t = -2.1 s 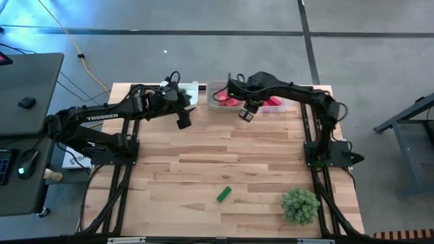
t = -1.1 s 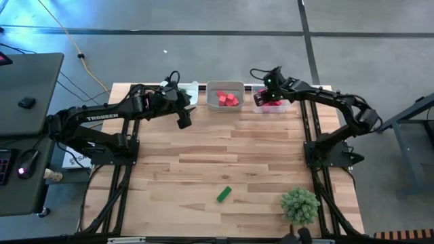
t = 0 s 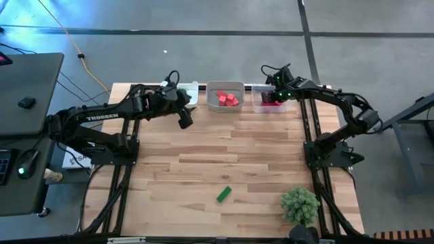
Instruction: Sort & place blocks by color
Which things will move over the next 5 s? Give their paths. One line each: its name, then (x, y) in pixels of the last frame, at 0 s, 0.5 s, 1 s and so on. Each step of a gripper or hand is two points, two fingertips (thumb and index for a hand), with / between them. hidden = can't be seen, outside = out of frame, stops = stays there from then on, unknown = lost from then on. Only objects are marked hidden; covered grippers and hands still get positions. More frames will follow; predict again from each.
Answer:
robot's left gripper: (191, 98)/(196, 107) (192, 99)/(197, 108) (193, 101)/(197, 110) (193, 104)/(197, 113) (192, 120)/(195, 129) (194, 135)/(196, 145) (192, 151)/(194, 161) (188, 161)/(192, 169) stops
robot's right gripper: (268, 99)/(272, 99) (268, 99)/(273, 98) (266, 99)/(273, 98) (264, 95)/(270, 94) (253, 109)/(258, 106) (241, 125)/(245, 122) (235, 131)/(237, 128) (235, 142)/(234, 134) (235, 156)/(233, 146) (229, 171)/(227, 161) (224, 181)/(221, 171)

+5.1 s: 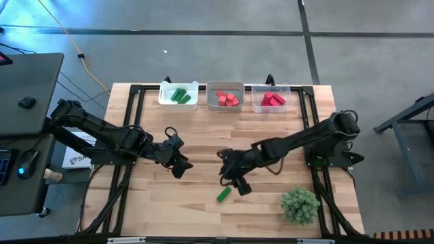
green rectangular block: (224, 194) (224, 194) (224, 194) (223, 194) (222, 193) (206, 177) (199, 158) (193, 146) (193, 145) (193, 144) (192, 139)
robot's left gripper: (188, 160)/(193, 166) (188, 160)/(193, 166) (188, 160)/(193, 166) (188, 160)/(193, 166) (189, 158)/(194, 163) (191, 150)/(196, 153) (191, 146)/(196, 149) (191, 145)/(195, 148) (191, 146)/(194, 148) (192, 145)/(193, 146) (192, 143)/(192, 144)
robot's right gripper: (224, 184)/(220, 175) (227, 192)/(221, 184) (228, 193)/(223, 185) (230, 193)/(225, 186) (228, 191)/(226, 188) (214, 178)/(213, 174) (208, 159)/(207, 156) (201, 147)/(201, 143) (201, 144)/(201, 140) stops

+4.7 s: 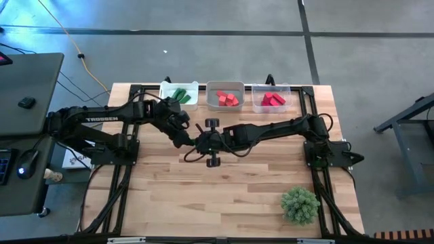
green rectangular block: (193, 143) (191, 136) (189, 128) (186, 115) (183, 102) (181, 92) stops
robot's left gripper: (193, 144)/(193, 145) (192, 143)/(192, 144) (187, 131)/(188, 132) (179, 107)/(179, 108) (173, 96)/(174, 97) (174, 98)/(176, 99) (173, 97)/(176, 99) (177, 90)/(181, 92) (183, 105)/(185, 108) (175, 123)/(176, 127) (171, 130)/(171, 134)
robot's right gripper: (201, 142)/(201, 138) (201, 144)/(201, 136) (204, 129)/(206, 120) (205, 111)/(209, 102) (205, 99)/(210, 91) (207, 95)/(212, 87) (208, 93)/(213, 85) (207, 95)/(211, 87) (205, 98)/(210, 90) (202, 102)/(206, 94) (194, 105)/(198, 96)

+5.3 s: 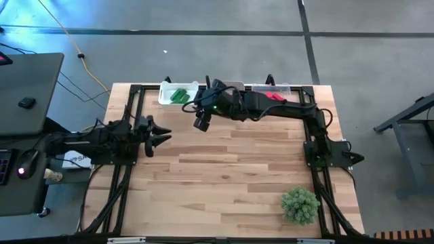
robot's right gripper: (194, 107)/(198, 97) (207, 105)/(212, 96) (241, 89)/(246, 79) (270, 102)/(274, 93) (281, 118)/(283, 110) (279, 128)/(280, 121) (274, 136)/(274, 129) stops

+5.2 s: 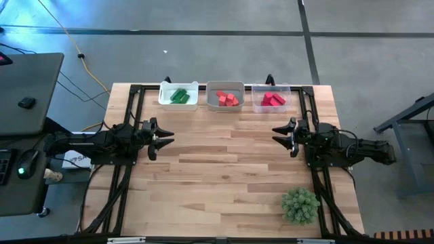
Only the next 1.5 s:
human hand: outside (5, 179)/(12, 169) (12, 167)/(23, 154) (13, 167)/(25, 155)

